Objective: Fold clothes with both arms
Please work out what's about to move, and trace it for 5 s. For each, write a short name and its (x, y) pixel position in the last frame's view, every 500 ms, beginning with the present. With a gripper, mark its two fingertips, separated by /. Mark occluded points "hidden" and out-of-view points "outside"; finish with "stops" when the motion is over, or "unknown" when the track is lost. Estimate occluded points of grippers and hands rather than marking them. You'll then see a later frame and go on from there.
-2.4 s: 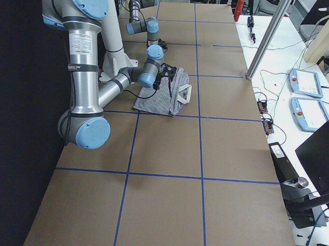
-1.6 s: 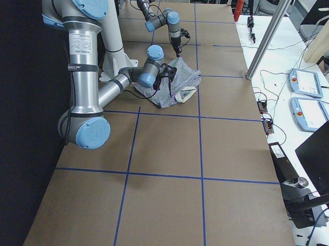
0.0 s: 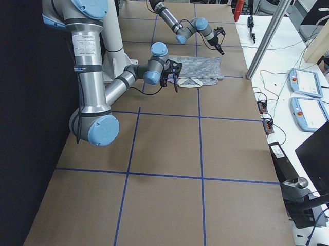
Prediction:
robot's left gripper: (220, 51)/(223, 55) (213, 46)/(215, 52) (202, 40)/(203, 45) (194, 35)/(194, 41) stops
robot's right gripper: (170, 74)/(166, 85) (175, 72)/(173, 82) (176, 66)/(175, 75) (174, 67)/(174, 74) (170, 72)/(171, 79) (168, 74)/(169, 80) (168, 76)/(169, 82) (170, 79)/(171, 85) (171, 83)/(173, 89) (174, 74)/(176, 79) (170, 75)/(173, 80)

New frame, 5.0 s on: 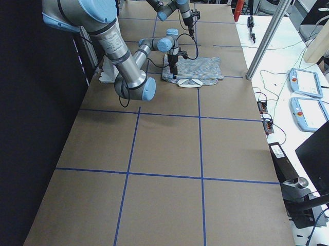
striped polo shirt: (193, 71) (193, 71) (193, 71) (193, 72) (193, 72) (193, 72) (193, 72) (194, 75) (195, 78) stops
robot's right gripper: (171, 75)/(174, 80) (169, 78)/(172, 83) (172, 84)/(175, 89) (173, 91)/(177, 96) (182, 80)/(187, 85) (188, 76)/(193, 81) (188, 79)/(193, 84) (196, 86)/(201, 90) (207, 96)/(214, 101) (211, 85)/(218, 90) (212, 74)/(219, 80)

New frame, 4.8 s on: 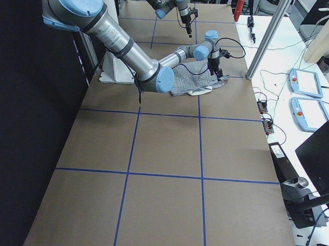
robot's left gripper: (191, 34)/(191, 39) (191, 33)/(191, 38) (191, 33)/(191, 38) (191, 33)/(191, 38) (190, 34)/(191, 39) (179, 45)/(182, 50) (164, 56)/(170, 60) (160, 63)/(166, 68) (157, 65)/(164, 70) (158, 66)/(163, 70) (160, 66)/(165, 70)
robot's right gripper: (212, 76)/(219, 81) (213, 74)/(219, 79) (214, 79)/(220, 84) (221, 85)/(227, 90) (226, 87)/(232, 92) (214, 80)/(219, 88) (204, 80)/(206, 90) (202, 80)/(204, 91) stops

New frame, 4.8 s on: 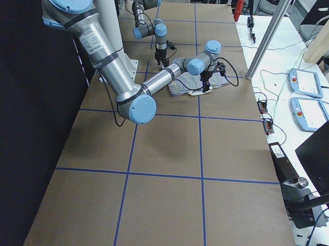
striped polo shirt: (196, 78) (196, 78) (195, 78) (194, 76) (192, 75) stops
robot's left gripper: (159, 66)/(165, 70) (161, 66)/(166, 70) (163, 68)/(164, 70) (163, 68)/(163, 68) (161, 60)/(161, 60) (160, 59)/(161, 59) stops
robot's right gripper: (201, 81)/(204, 92) (201, 82)/(204, 92) (201, 82)/(203, 93) (201, 82)/(203, 92) (192, 77)/(191, 88) (176, 70)/(171, 79) (168, 70)/(162, 78) (171, 73)/(164, 79) (171, 76)/(164, 83) (171, 79)/(163, 85) (170, 80)/(164, 85)

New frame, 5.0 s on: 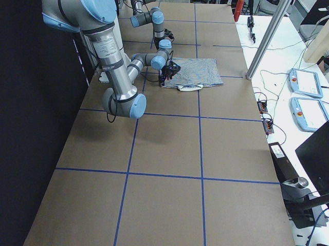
robot's left gripper: (161, 57)/(161, 58) (161, 57)/(161, 57) (161, 57)/(162, 57) (161, 57)/(161, 57) (157, 56)/(157, 56) (153, 56)/(153, 56) (163, 52)/(163, 52) (176, 54)/(176, 54) (189, 55)/(189, 55) (208, 47)/(212, 49) (210, 42)/(215, 46)
robot's right gripper: (170, 80)/(164, 85) (169, 81)/(166, 84) (168, 80)/(168, 81) (168, 79)/(168, 79) (162, 77)/(162, 78) (157, 74)/(157, 75) (168, 74)/(167, 74) (179, 73)/(179, 74) (192, 72)/(191, 73) (212, 79)/(210, 82) (219, 74)/(214, 82)

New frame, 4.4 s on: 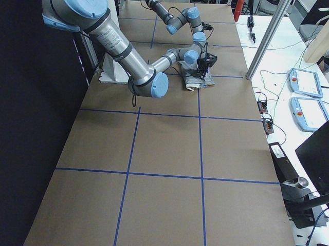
robot's left gripper: (207, 50)/(210, 51) (210, 43)/(216, 46) (206, 37)/(211, 40) (206, 34)/(210, 37) (206, 33)/(210, 36) (205, 32)/(210, 36) (206, 39)/(210, 42) (205, 53)/(209, 57) (203, 60)/(206, 62) stops
robot's right gripper: (209, 79)/(208, 79) (219, 76)/(214, 83) (209, 67)/(206, 75) (196, 69)/(198, 75) (203, 75)/(206, 80) (217, 78)/(221, 83) (223, 73)/(227, 79) (222, 68)/(226, 76) (222, 71)/(225, 79) stops

